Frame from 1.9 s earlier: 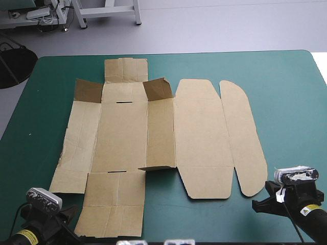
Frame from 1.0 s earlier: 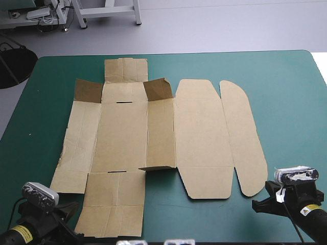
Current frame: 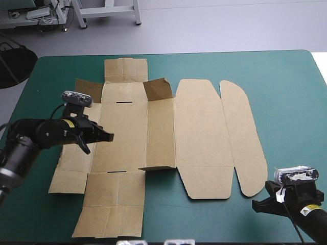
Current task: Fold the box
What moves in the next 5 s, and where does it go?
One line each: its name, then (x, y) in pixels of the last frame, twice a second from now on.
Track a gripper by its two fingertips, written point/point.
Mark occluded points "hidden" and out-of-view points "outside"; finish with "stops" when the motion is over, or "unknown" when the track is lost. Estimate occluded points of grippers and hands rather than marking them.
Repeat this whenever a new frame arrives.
brown cardboard box: (156, 144) (156, 144) (156, 144) (156, 144) (156, 144) (156, 144) (156, 144) (159, 144) (163, 146) (164, 145) (175, 143)
left gripper: (95, 124)/(96, 127) (50, 124)/(50, 128) (51, 133)/(50, 137) (53, 142)/(51, 147) (58, 146)/(54, 152) (72, 149)/(67, 155) (89, 147)/(82, 153) (91, 149)/(87, 152) (95, 144)/(92, 146) (101, 126)/(98, 127) (120, 112)/(117, 112)

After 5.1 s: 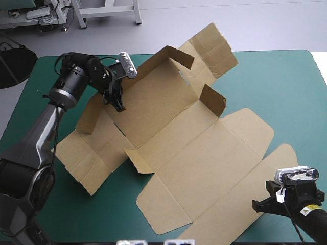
brown cardboard box: (177, 143) (181, 159) (194, 169) (194, 171) (194, 171) (190, 171) (187, 171) stops
left gripper: (123, 110)/(120, 110) (151, 105)/(151, 101) (169, 101)/(169, 98) (167, 115)/(167, 109) (166, 116)/(165, 110) (162, 116)/(162, 110) (159, 115)/(158, 109) (159, 116)/(159, 110) (161, 117)/(160, 111) (164, 116)/(163, 110) (164, 115)/(163, 109)
right gripper: (266, 184)/(268, 181) (266, 184)/(268, 181) (267, 182)/(269, 179) (277, 148)/(279, 144) (273, 94)/(275, 91) (265, 103)/(267, 100) (257, 112)/(258, 109) (247, 125)/(247, 122) (240, 141)/(240, 138) (243, 156)/(243, 152) (240, 153)/(239, 150)

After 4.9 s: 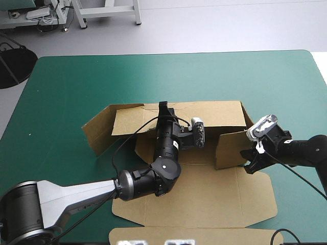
brown cardboard box: (185, 170) (185, 170) (185, 168) (185, 168) (185, 168) (185, 168) (185, 167) (183, 165) (176, 163) (170, 162) (168, 162)
left gripper: (164, 115)/(163, 109) (164, 115)/(163, 109) (165, 115)/(164, 109) (166, 118)/(165, 108) (179, 124)/(181, 107) (198, 135)/(202, 122) (170, 99)/(177, 91) (104, 68)/(109, 66) (49, 70)/(53, 72) (32, 92)/(34, 94) (31, 99)/(32, 102)
right gripper: (241, 155)/(241, 152) (233, 146)/(232, 142) (234, 135)/(234, 131) (235, 135)/(235, 131) (236, 134)/(236, 131) (236, 134)/(236, 131) (236, 133)/(238, 129) (238, 128)/(241, 125) (225, 116)/(230, 115) (215, 116)/(222, 115) (212, 114)/(221, 112)

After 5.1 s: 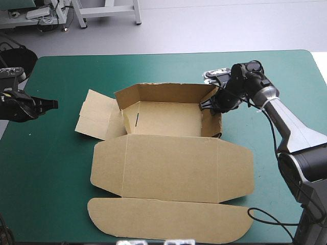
brown cardboard box: (168, 161) (168, 161) (168, 161) (167, 163) (174, 157) (159, 115) (150, 109) (155, 109) (171, 110) (168, 114) (165, 122)
left gripper: (31, 100)/(32, 103) (31, 100)/(32, 103) (31, 103)/(33, 105) (30, 104)/(31, 107) (19, 102)/(20, 105) (24, 91)/(25, 94) (31, 82)/(31, 85) (57, 76)/(57, 79) (96, 72)/(96, 75) (103, 74)/(103, 77) (107, 77)/(107, 80)
right gripper: (211, 113)/(222, 111) (220, 70)/(235, 69) (228, 91)/(244, 91) (216, 108)/(226, 108) (212, 105)/(219, 103) (230, 60)/(236, 59) (230, 52)/(236, 51) (232, 55)/(238, 54) (231, 57)/(237, 56) (212, 61)/(218, 60) (202, 65)/(208, 64)

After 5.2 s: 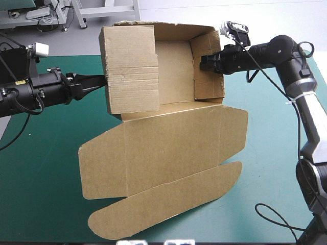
brown cardboard box: (165, 125) (164, 125) (161, 128) (154, 134) (138, 143) (137, 152) (147, 161) (156, 170) (162, 172) (165, 170) (164, 168)
left gripper: (108, 78)/(108, 82) (108, 80)/(108, 83) (112, 82)/(112, 86) (107, 88)/(105, 91) (88, 97)/(82, 99) (88, 107)/(81, 108) (102, 117)/(96, 117) (117, 126)/(112, 126) (127, 130)/(117, 129) (134, 130)/(115, 128) (134, 124)/(113, 122)
right gripper: (200, 66)/(206, 65) (200, 67)/(205, 66) (197, 69)/(203, 68) (191, 74)/(197, 73) (180, 86)/(186, 85) (180, 98)/(186, 97) (189, 111)/(194, 110) (197, 124)/(202, 123) (198, 127)/(207, 126) (195, 126)/(208, 123) (197, 124)/(211, 121)

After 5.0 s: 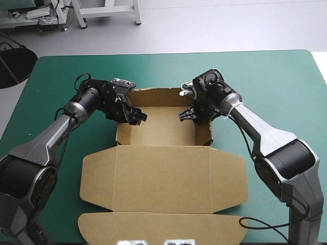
brown cardboard box: (163, 168) (163, 168) (163, 168) (162, 168) (162, 168) (200, 156) (255, 139) (265, 143) (275, 147) stops
left gripper: (134, 124)/(113, 121) (126, 104)/(111, 103) (118, 83)/(108, 84) (102, 76)/(97, 78) (61, 109)/(60, 114) (62, 159)/(62, 163) (62, 193)/(62, 198) (62, 193)/(62, 198) (62, 193)/(62, 198) (66, 196)/(67, 200) (70, 199)/(71, 202)
right gripper: (197, 124)/(211, 121) (199, 107)/(213, 105) (200, 89)/(215, 88) (202, 85)/(216, 84) (202, 120)/(216, 118) (245, 114)/(252, 114) (308, 100)/(314, 101) outside outside outside outside

